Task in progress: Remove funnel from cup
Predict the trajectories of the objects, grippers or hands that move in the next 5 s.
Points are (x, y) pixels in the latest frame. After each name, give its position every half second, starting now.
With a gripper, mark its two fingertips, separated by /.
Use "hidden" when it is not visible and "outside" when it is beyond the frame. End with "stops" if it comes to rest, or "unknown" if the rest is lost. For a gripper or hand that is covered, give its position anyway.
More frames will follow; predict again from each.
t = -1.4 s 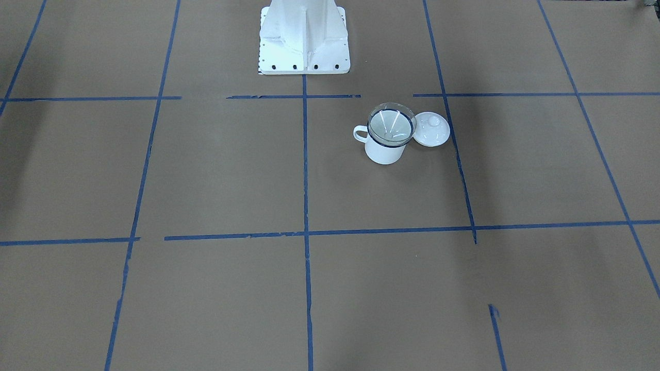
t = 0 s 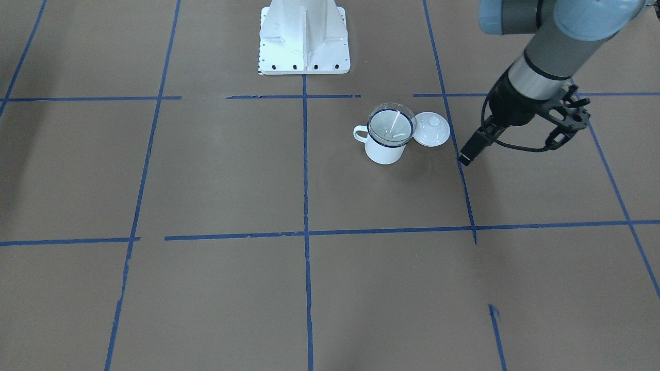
clear plastic funnel: (392, 125) (392, 125) (392, 125) (392, 125) (392, 124) (393, 118) (397, 117) (409, 125) (408, 167) (413, 216) (426, 251)
robot's left gripper: (488, 140)/(464, 162) (419, 125)/(398, 149) (397, 126)/(377, 150) (390, 131)/(374, 150) (380, 140)/(379, 141) (378, 136)/(377, 137) (383, 122)/(382, 123) (395, 128)/(394, 129) (392, 177)/(391, 178) (397, 229)/(397, 229) (420, 257)/(420, 258)

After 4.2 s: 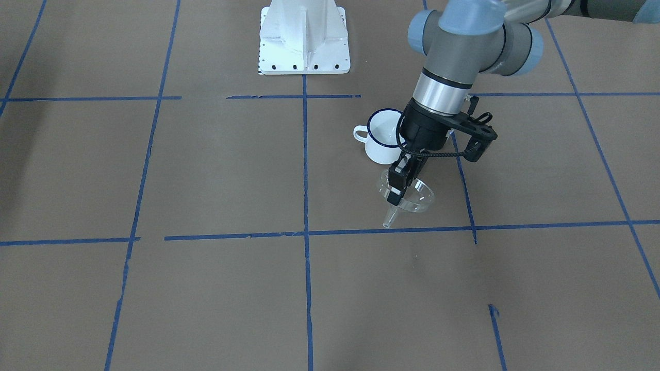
clear plastic funnel: (405, 196) (419, 234) (429, 254) (430, 258) (426, 260) stops
robot's left gripper: (394, 201)/(393, 202) (407, 244)/(407, 244) (426, 263)/(425, 263) (429, 267)/(428, 268) (423, 267)/(423, 268) (421, 261)/(418, 269) (424, 242)/(413, 258) (451, 198)/(425, 215) (489, 137)/(462, 151) (461, 111)/(437, 126) (445, 113)/(423, 126)

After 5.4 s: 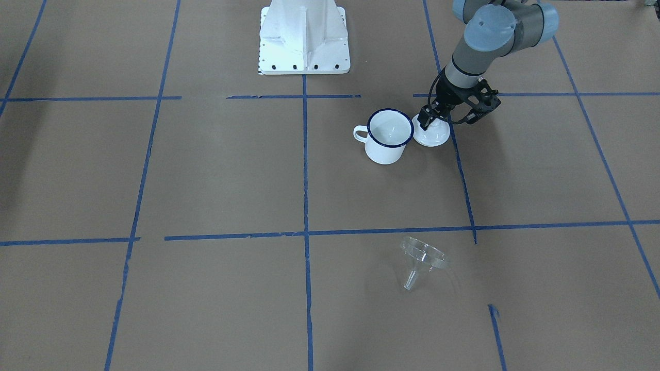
white round lid: (431, 129) (436, 122) (441, 115) (441, 110) (423, 115) (407, 120) (401, 123) (395, 126) stops
robot's left gripper: (442, 116)/(422, 128) (438, 117)/(422, 128) (436, 118)/(427, 123) (451, 96)/(442, 102) (432, 93)/(422, 100) (411, 110)/(401, 118) (406, 117)/(396, 124) (400, 114)/(390, 121) stops

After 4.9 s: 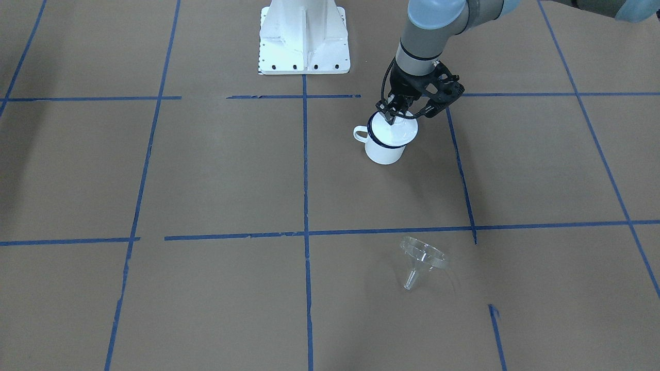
robot's left gripper: (399, 115)/(389, 122) (399, 114)/(389, 121) (399, 114)/(388, 121) (397, 113)/(387, 120) (396, 113)/(386, 120) (400, 110)/(383, 121) (421, 107)/(391, 123) (547, 124)/(509, 136) outside outside outside

